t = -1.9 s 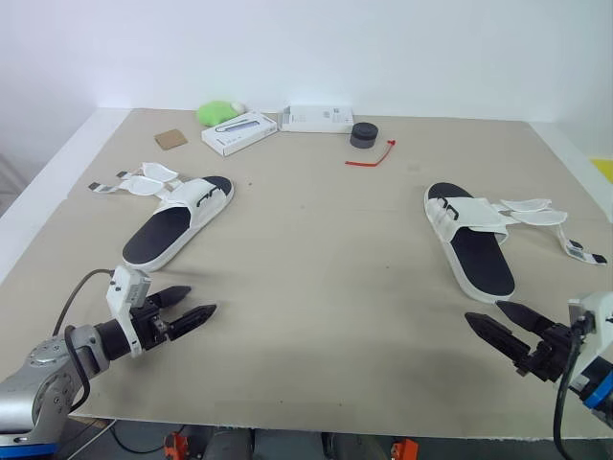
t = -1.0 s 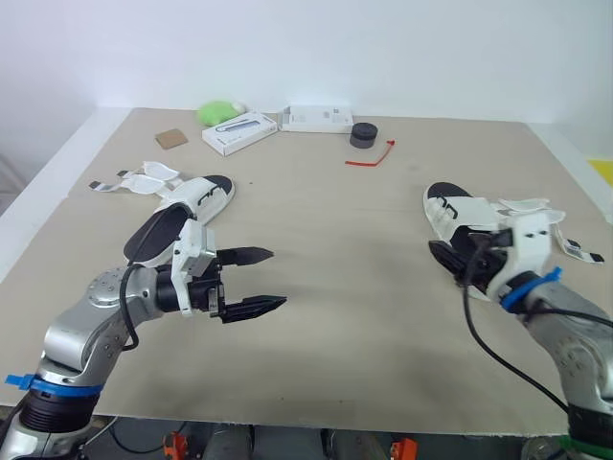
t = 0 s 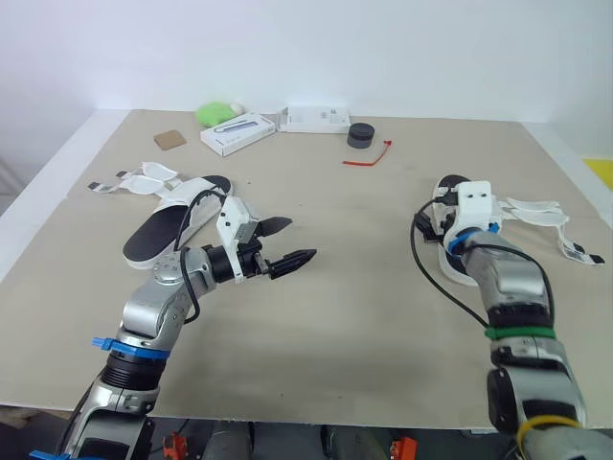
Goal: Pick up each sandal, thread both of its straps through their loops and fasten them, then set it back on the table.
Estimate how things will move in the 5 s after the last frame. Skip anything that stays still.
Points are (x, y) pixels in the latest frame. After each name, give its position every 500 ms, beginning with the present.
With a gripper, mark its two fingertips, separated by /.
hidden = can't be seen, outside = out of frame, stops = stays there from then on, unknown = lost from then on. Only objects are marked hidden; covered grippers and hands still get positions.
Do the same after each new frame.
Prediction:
white and black strap sandal: (467, 228) (460, 215) (385, 223) (359, 254) (342, 281) (338, 291) (337, 272) stops
left gripper: (293, 220)/(317, 251) (295, 219)/(321, 248) (269, 235)/(288, 269) (276, 254)/(284, 273) (281, 272)/(282, 280) (286, 286)/(288, 292) (285, 253)/(287, 259) (288, 264)/(289, 270) (289, 269)/(291, 275) stops
right gripper: (425, 213)/(452, 210) (436, 204)/(447, 203) (362, 226)/(375, 220) (348, 272)/(363, 263) (342, 311)/(357, 299) (341, 320)/(356, 307) (334, 295)/(350, 284) stops

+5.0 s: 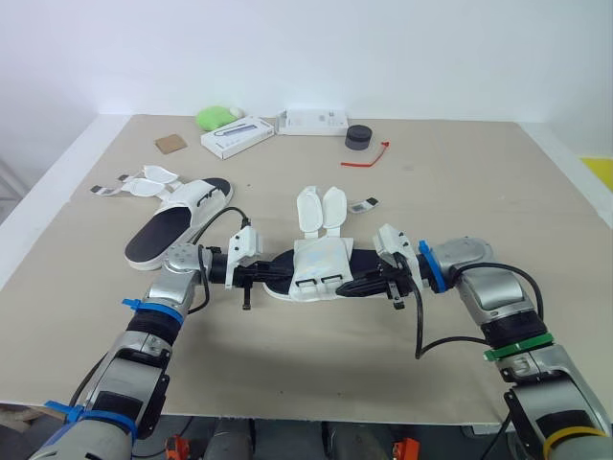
white and black strap sandal: (340, 269) (340, 269) (340, 269) (341, 270) (345, 273) (347, 275) stops
right gripper: (335, 291)/(351, 282) (334, 292)/(349, 282) (333, 292)/(349, 283) (349, 297)/(357, 279) (361, 264)/(366, 241) (335, 222)/(349, 213) (324, 215)/(335, 211) (318, 198)/(327, 197) (313, 180)/(319, 184) (312, 197)/(317, 201) (314, 236)/(318, 240)

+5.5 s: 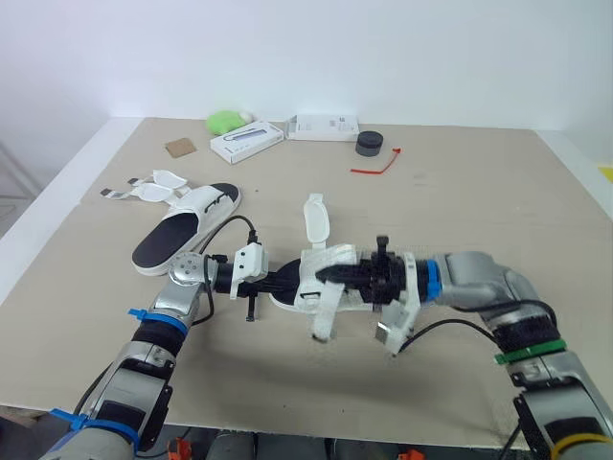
white and black strap sandal: (349, 282) (349, 283) (352, 285) (353, 287) (355, 288) stops
right gripper: (315, 275)/(319, 279) (356, 255)/(360, 279) (398, 332)/(390, 307) (360, 379)/(364, 336) (336, 358)/(346, 324) (327, 337)/(334, 325) (329, 274)/(333, 277) (329, 249)/(333, 250) (333, 264)/(337, 266) (333, 278)/(337, 280) (328, 288)/(332, 289)

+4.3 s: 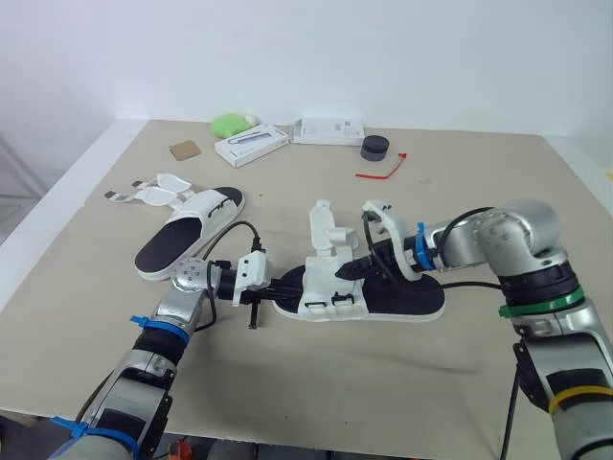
right gripper: (335, 274)/(339, 276) (330, 284)/(334, 286) (324, 290)/(328, 292) (318, 292)/(322, 294) (320, 287)/(324, 290) (338, 276)/(341, 279) (332, 290)/(336, 292) (333, 276)/(336, 279) (341, 295)/(344, 298) (338, 299)/(341, 301) (331, 294)/(335, 297)

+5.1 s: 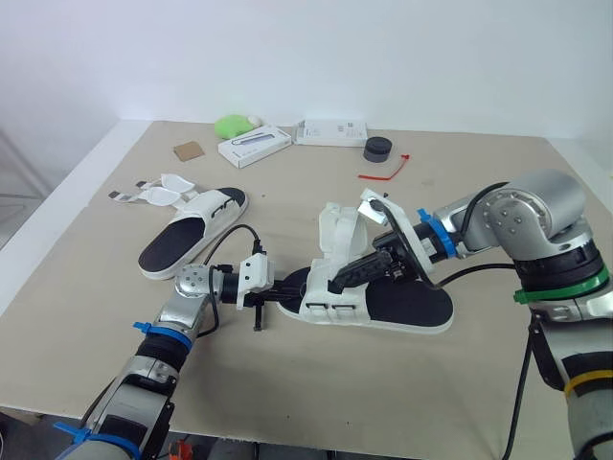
right gripper: (330, 283)/(334, 286) (337, 297)/(341, 300) (336, 308)/(340, 310) (336, 319)/(338, 314) (331, 311)/(334, 302) (324, 280)/(328, 280) (325, 300)/(329, 300) (329, 304)/(332, 304) (340, 322)/(347, 311) (348, 337)/(357, 320) (338, 340)/(345, 332)

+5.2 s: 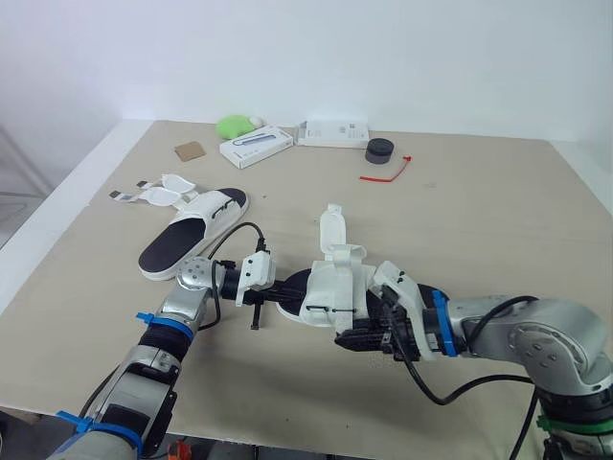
right gripper: (334, 341)/(340, 336) (333, 356)/(336, 349) (324, 262)/(327, 257) (335, 239)/(339, 241) (349, 179)/(355, 185) (329, 215)/(338, 217) (299, 218)/(307, 218) (303, 191)/(307, 194) (305, 223)/(311, 233) (307, 254)/(314, 272) (308, 280)/(316, 303)

